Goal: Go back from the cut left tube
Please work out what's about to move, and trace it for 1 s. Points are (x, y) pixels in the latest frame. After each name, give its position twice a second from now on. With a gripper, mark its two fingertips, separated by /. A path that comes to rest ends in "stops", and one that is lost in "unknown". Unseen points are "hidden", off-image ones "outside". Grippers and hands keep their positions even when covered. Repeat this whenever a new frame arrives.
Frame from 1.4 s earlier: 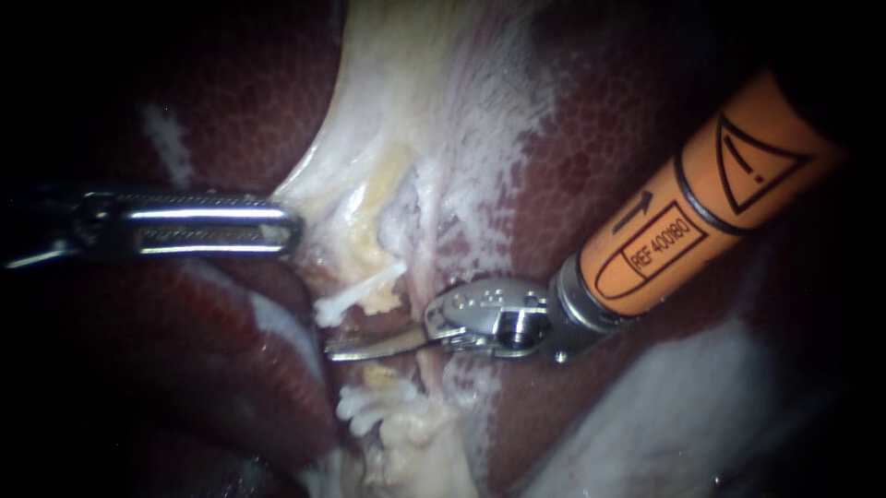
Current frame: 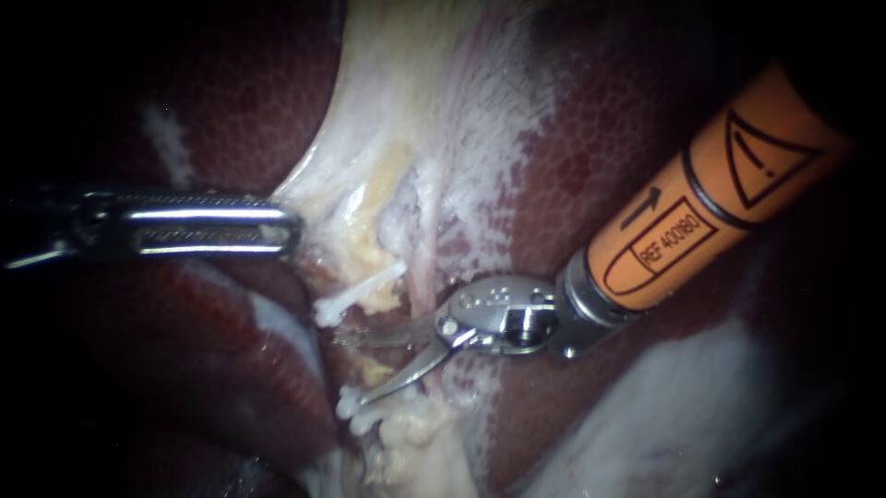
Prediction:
right gripper (curved scissors): (336, 336)/(357, 404) (429, 304)/(462, 376) (506, 259)/(542, 340)

